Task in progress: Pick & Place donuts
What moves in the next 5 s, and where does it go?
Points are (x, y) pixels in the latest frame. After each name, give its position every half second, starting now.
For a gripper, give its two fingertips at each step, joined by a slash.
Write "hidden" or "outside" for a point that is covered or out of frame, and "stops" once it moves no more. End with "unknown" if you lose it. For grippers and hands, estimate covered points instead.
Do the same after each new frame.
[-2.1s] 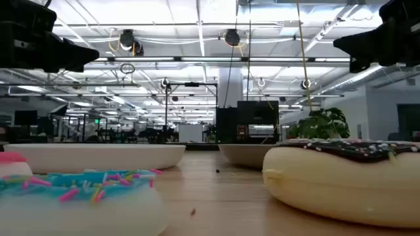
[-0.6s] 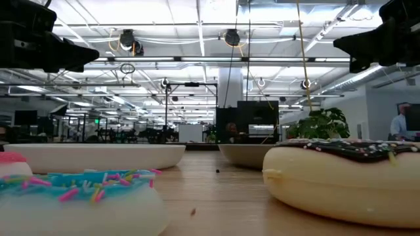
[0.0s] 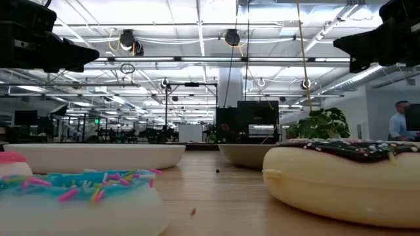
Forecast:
robot's left gripper: (99, 54)/(97, 53) (99, 54)/(97, 53) (99, 54)/(97, 53) (99, 54)/(97, 53) (99, 53)/(97, 53) (99, 54)/(97, 53) (100, 48)/(98, 46) (106, 47)/(105, 46) (106, 45)/(105, 45) (106, 37)/(105, 36) (107, 47)/(107, 47)
robot's right gripper: (341, 59)/(341, 59) (341, 59)/(341, 59) (341, 59)/(341, 59) (341, 59)/(341, 59) (341, 59)/(341, 59) (341, 57)/(341, 57) (346, 13)/(346, 13) outside outside outside outside

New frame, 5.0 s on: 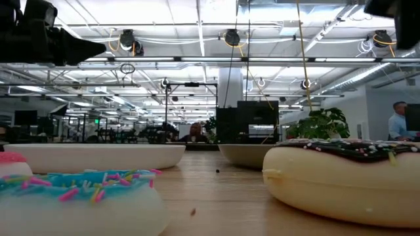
pink frosted donut: hidden hidden hidden hidden hidden hidden (393, 3) (355, 19) (294, 68) (274, 122) (278, 148)
robot's right gripper: outside outside outside outside outside outside outside (355, 21)/(355, 21) (286, 84)/(286, 85) (274, 138)/(274, 138) (280, 157)/(280, 157)

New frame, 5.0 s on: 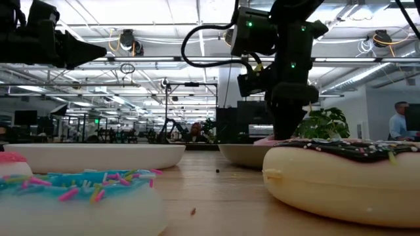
robot's right gripper: (280, 157)/(280, 157) (282, 159)/(281, 157) (273, 125)/(274, 125) (298, 58)/(294, 73) outside outside outside outside outside outside outside

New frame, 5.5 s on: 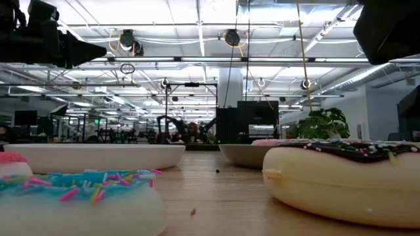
blue frosted donut: hidden hidden hidden (415, 2) (375, 33) (346, 90) (343, 137) (335, 144) (335, 149) stops
robot's left gripper: (108, 51)/(108, 50) (108, 51)/(108, 50) (108, 54)/(108, 54) (109, 57)/(109, 57) (109, 61)/(109, 60) stops
robot's right gripper: outside outside outside outside (417, 46)/(416, 46) (333, 111)/(333, 111) (339, 155)/(339, 155) (332, 155)/(330, 155) (339, 142)/(333, 143) (285, 52)/(285, 71) (291, 61)/(288, 69)

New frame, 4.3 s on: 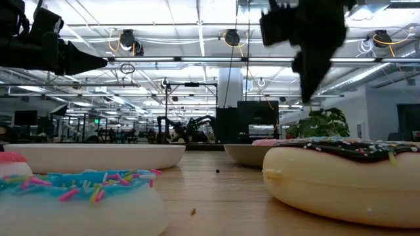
chocolate frosted donut: (352, 180) (352, 180) (352, 180) (352, 180) (352, 180) (352, 180) (352, 180) (352, 180) (352, 180) (353, 180) (362, 172)
robot's right gripper: (306, 89)/(304, 102) (294, 54)/(290, 65) (290, 96)/(289, 96) (292, 104)/(292, 104) (267, 68)/(267, 68) outside outside (280, 69)/(275, 74) (324, 127)/(286, 140) (348, 197)/(305, 186) (361, 221)/(323, 207)

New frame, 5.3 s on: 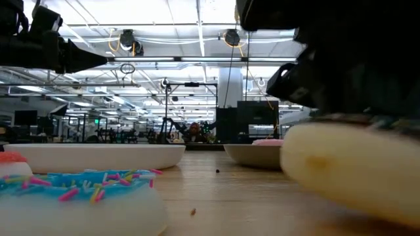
chocolate frosted donut: (367, 167) hidden hidden (404, 20) (379, 39) (336, 71) (294, 104) (274, 128) (270, 142) stops
robot's right gripper: (366, 195)/(361, 195) outside outside outside (418, 66)/(417, 66) (341, 66)/(340, 67) (276, 109)/(276, 109) (269, 151)/(269, 152) (270, 164)/(270, 164) (270, 152)/(270, 155) (267, 148)/(266, 153)

